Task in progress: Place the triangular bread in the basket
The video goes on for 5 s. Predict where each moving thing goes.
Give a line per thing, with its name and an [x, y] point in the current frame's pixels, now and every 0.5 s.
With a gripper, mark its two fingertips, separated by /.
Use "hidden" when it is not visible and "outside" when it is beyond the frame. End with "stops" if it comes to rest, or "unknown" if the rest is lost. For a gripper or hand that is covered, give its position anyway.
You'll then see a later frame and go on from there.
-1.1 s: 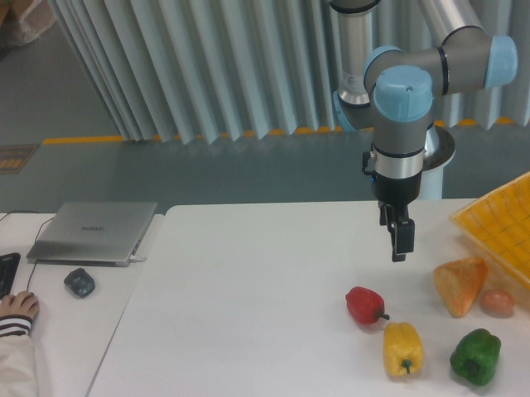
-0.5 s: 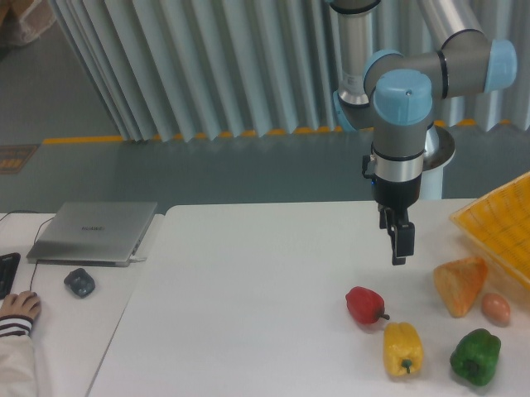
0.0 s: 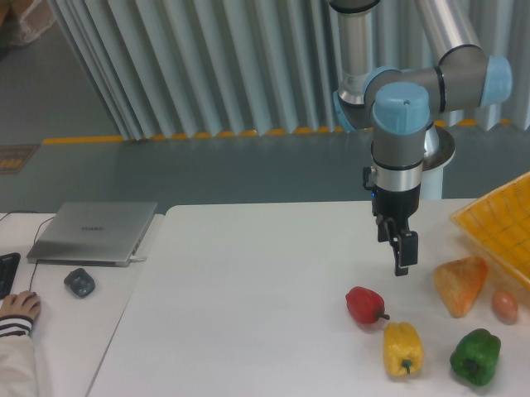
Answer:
triangular bread: [460, 284] [460, 284] [460, 284] [460, 284] [460, 284] [460, 284] [460, 284] [461, 283] [462, 281] [461, 272] [457, 259]
gripper: [400, 274]/[384, 244] [424, 275]/[403, 246] [440, 273]/[412, 246] [476, 272]/[438, 247] [471, 281]/[435, 255] [470, 288]/[439, 259] [474, 287]/[445, 257] [473, 295]/[445, 264] [466, 290]/[451, 274] [463, 274]/[462, 273] [452, 260]/[451, 259]

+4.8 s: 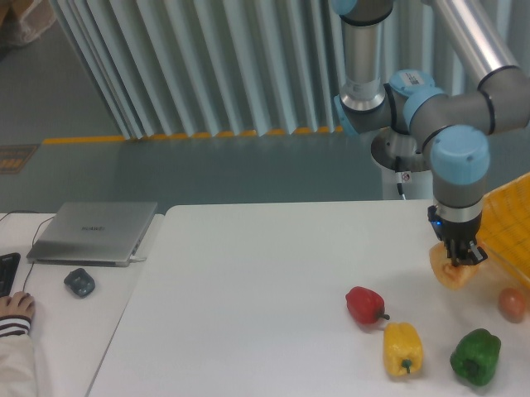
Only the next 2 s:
triangular bread: [456, 263] [460, 252] [498, 238] [505, 242] [507, 243]
gripper: [456, 260]/[455, 258] [460, 252]/[459, 251] [506, 233]/[505, 232] outside/[513, 207] [528, 243]/[504, 207]

